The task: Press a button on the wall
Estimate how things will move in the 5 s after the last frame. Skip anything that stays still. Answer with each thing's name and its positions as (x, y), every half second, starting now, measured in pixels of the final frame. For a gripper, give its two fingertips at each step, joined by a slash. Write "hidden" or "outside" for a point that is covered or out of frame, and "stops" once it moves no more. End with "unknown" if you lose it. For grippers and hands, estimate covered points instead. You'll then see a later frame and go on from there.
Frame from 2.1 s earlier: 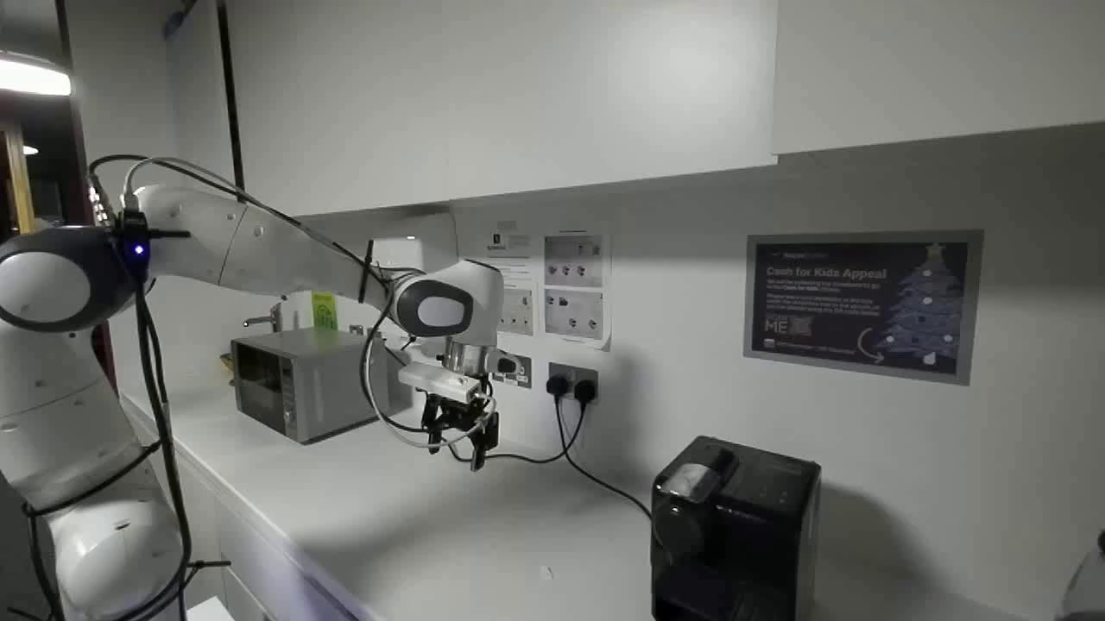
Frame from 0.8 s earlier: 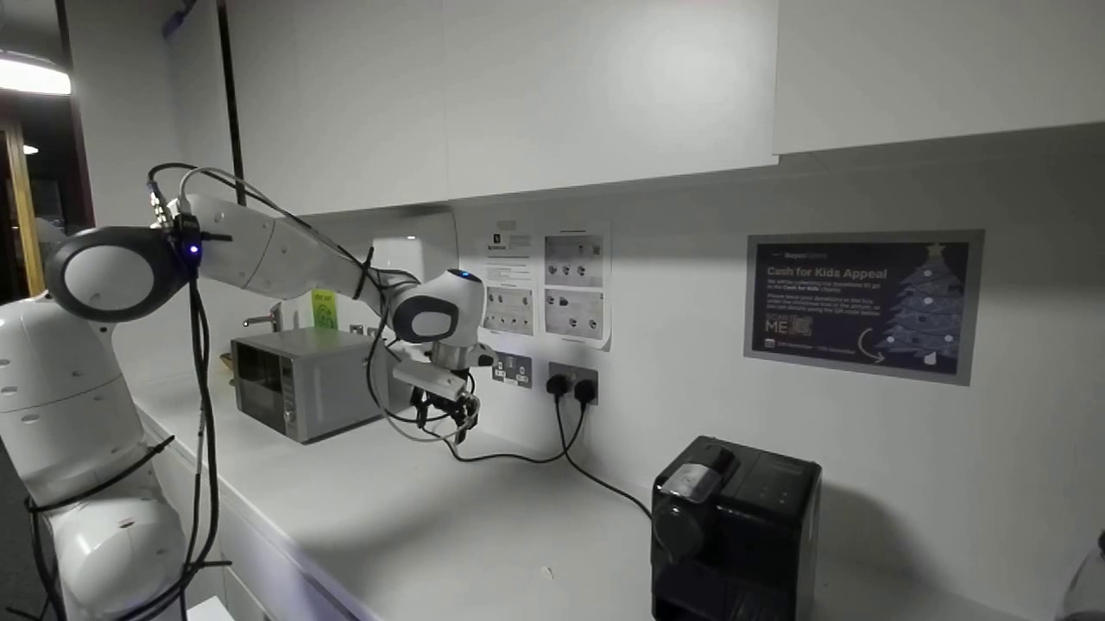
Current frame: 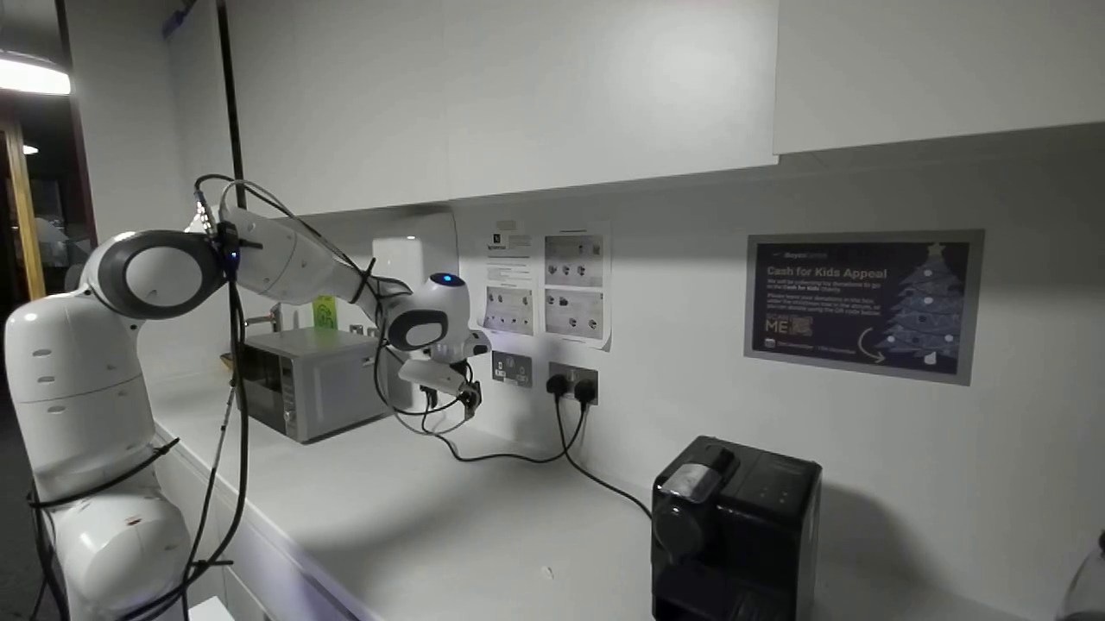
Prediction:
gripper: (468, 418)/(436, 408) (479, 391)/(449, 383) (486, 388)/(456, 379) (485, 388)/(455, 380) (484, 385)/(455, 375) (491, 374)/(461, 368) (494, 374)/(465, 371) (486, 375)/(474, 373) (489, 361)/(488, 361) (499, 360)/(499, 360) (501, 360)/(501, 360)

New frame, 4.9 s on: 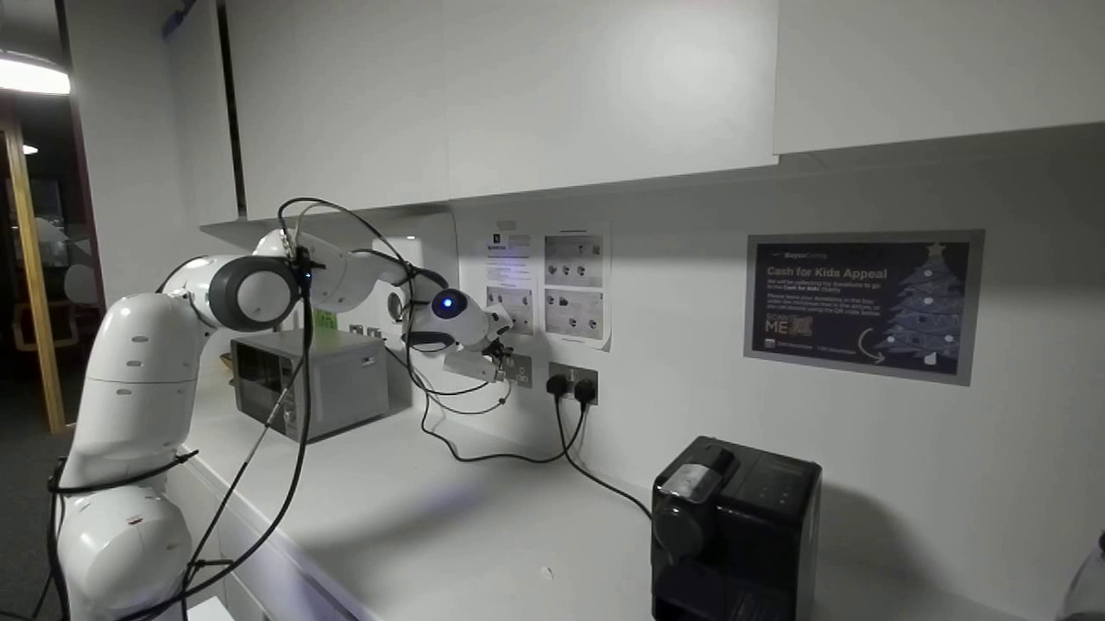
gripper: (501, 360)/(501, 360) (502, 360)/(502, 360) (504, 357)/(504, 357) (508, 361)/(508, 361) (509, 365)/(509, 365) (510, 362)/(509, 362) (511, 361)/(510, 361) (510, 361)/(510, 361) (511, 361)/(510, 361) (514, 366)/(514, 366) (515, 390)/(514, 390)

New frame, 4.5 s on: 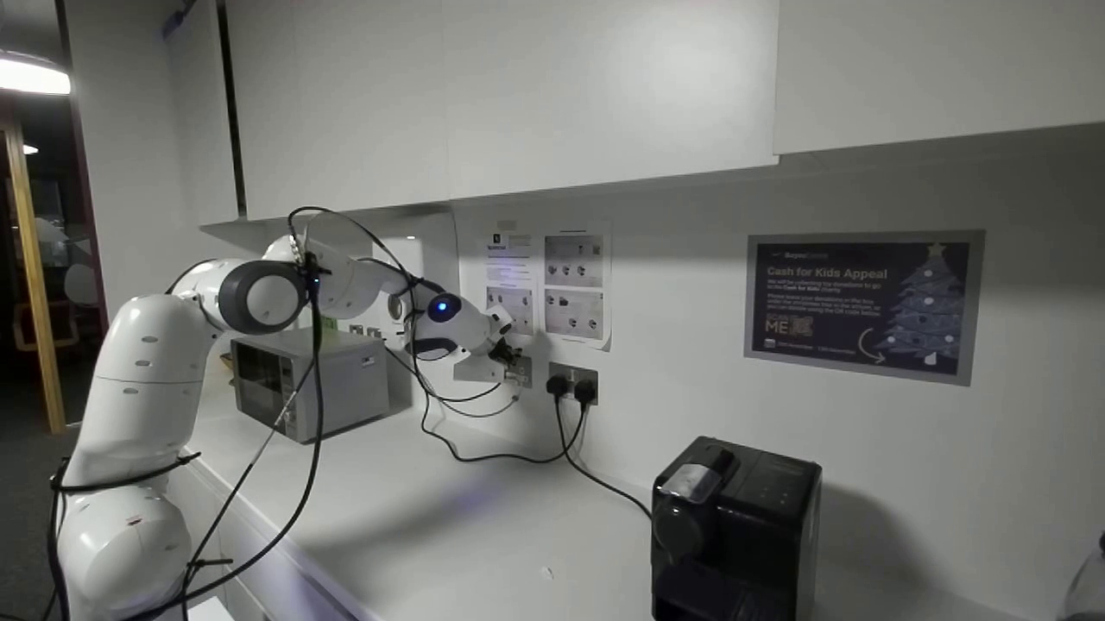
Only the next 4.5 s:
gripper: (514, 365)/(514, 365) (515, 389)/(515, 389) (492, 392)/(492, 392) (475, 388)/(474, 388) (471, 392)/(470, 392) (463, 395)/(462, 395) (454, 396)/(453, 396) (445, 396)/(445, 396) (440, 398)/(440, 398) (441, 402)/(436, 403)

